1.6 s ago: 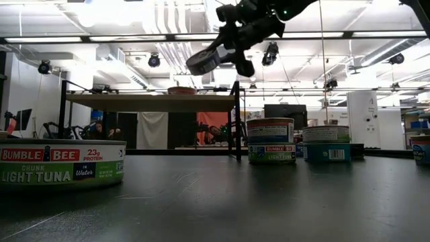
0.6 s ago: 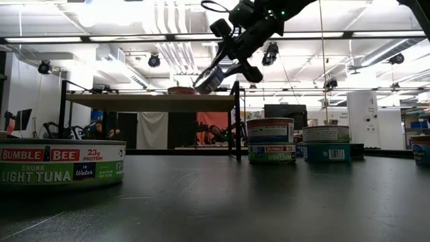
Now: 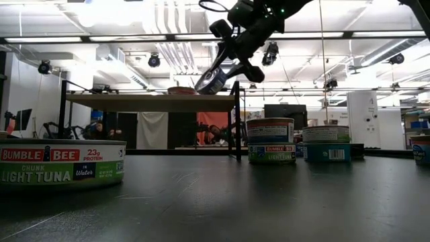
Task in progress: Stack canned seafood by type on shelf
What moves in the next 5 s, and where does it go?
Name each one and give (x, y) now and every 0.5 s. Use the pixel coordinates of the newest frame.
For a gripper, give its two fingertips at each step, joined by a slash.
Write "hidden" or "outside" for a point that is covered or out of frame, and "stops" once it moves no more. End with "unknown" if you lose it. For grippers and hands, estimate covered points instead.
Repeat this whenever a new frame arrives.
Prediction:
blue seafood can: (211, 81) (211, 82) (211, 82) (212, 82) (211, 82) (210, 82) (209, 82) (205, 82) (203, 88) stops
right gripper: (209, 72)/(221, 81) (209, 71)/(222, 82) (208, 70)/(222, 83) (208, 69)/(222, 84) (207, 68)/(222, 83) (206, 66)/(221, 83) (205, 65)/(221, 83) (204, 65)/(218, 83) (208, 67)/(223, 84) (214, 50)/(224, 65) (215, 57)/(219, 61)

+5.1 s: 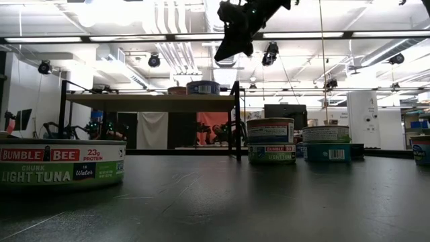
left gripper: outside outside outside (203, 77)/(201, 78) (201, 80)/(199, 82) (199, 83)/(197, 84) (196, 84)/(194, 85) (193, 87)/(191, 88) stops
right gripper: (215, 58)/(218, 61) (213, 64)/(216, 66) (211, 69)/(214, 71) (210, 75)/(212, 77) (213, 80)/(215, 82) (215, 83)/(217, 85) (216, 84)/(219, 86) (217, 84)/(219, 86) (215, 83)/(217, 84) (213, 82)/(216, 83) (212, 81)/(214, 82)

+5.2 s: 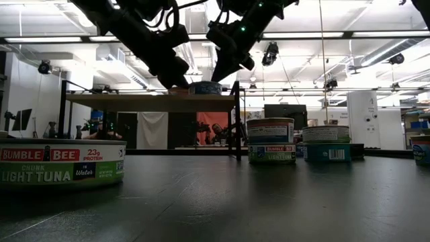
left gripper: (190, 87)/(188, 89) (192, 79)/(190, 80) (196, 65)/(193, 66) (200, 73)/(198, 74) (199, 82)/(197, 84) (195, 85)/(193, 86) (191, 84)/(189, 86) (193, 82)/(191, 83) (197, 78)/(195, 79) (196, 80)/(194, 81) (194, 85)/(192, 86)

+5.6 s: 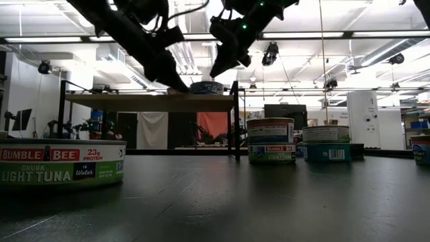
left gripper: (190, 91)/(188, 92) (196, 86)/(194, 88) (200, 83)/(198, 84) (198, 83)/(196, 84) (195, 83)/(193, 84) (191, 71)/(188, 73) (181, 43)/(179, 46) (171, 39)/(168, 42) (146, 31)/(143, 35) (93, 17)/(89, 23) (56, 99)/(52, 101)
right gripper: (210, 75)/(213, 77) (210, 78)/(213, 80) (210, 80)/(213, 82) (211, 79)/(214, 80) (212, 77)/(215, 79) (217, 69)/(220, 71) (228, 51)/(232, 53) (259, 59)/(262, 61) (281, 67)/(284, 70) (284, 78)/(288, 81) (247, 90)/(250, 94)

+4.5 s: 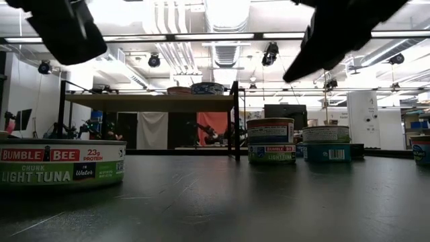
green Bumble Bee tuna can: (56, 165) (56, 165) (94, 164) (141, 162) (141, 162) (135, 162) (130, 163) (127, 162) (127, 162) (128, 162) (126, 157)
left gripper: (93, 17)/(89, 23) (56, 99)/(52, 101) (77, 135)/(72, 136) (132, 137)/(127, 139) (116, 138)/(112, 140) (107, 135)/(102, 137) (98, 132)/(92, 134) (93, 131)/(87, 133) (95, 133)/(89, 136) (97, 136)/(91, 138) (93, 136)/(88, 140)
right gripper: (284, 78)/(288, 81) (247, 90)/(250, 94) (232, 99)/(235, 103) (236, 110)/(240, 114) (225, 102)/(229, 108) (210, 101)/(218, 115) (194, 99)/(207, 122) (184, 97)/(201, 127) (181, 95)/(202, 130) (178, 92)/(203, 132) (162, 104)/(192, 146)

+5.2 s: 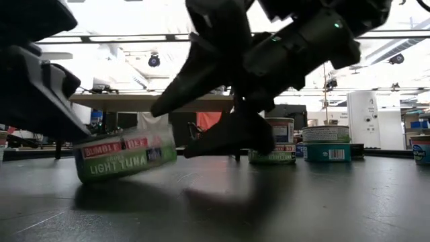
green Bumble Bee tuna can: (125, 154) (118, 142) (151, 109) (184, 75) (197, 54) (196, 40) (189, 26) (184, 27) (178, 25) (170, 13) (162, 1)
left gripper: (90, 136)/(85, 141) (79, 141)/(73, 146) outside outside outside (161, 24)/(168, 40) (173, 18)/(172, 38) (181, 17)/(175, 34) (178, 14)/(171, 27) (171, 7)/(167, 17) (165, 0)/(163, 7)
right gripper: (153, 113)/(184, 154) (117, 112)/(152, 149) (157, 91)/(180, 118) (196, 70)/(208, 88) (210, 56)/(217, 69) (206, 46)/(213, 60) (199, 33)/(207, 47) (194, 25)/(206, 45) (190, 19)/(199, 40) (185, 10)/(187, 29) (180, 0)/(174, 17)

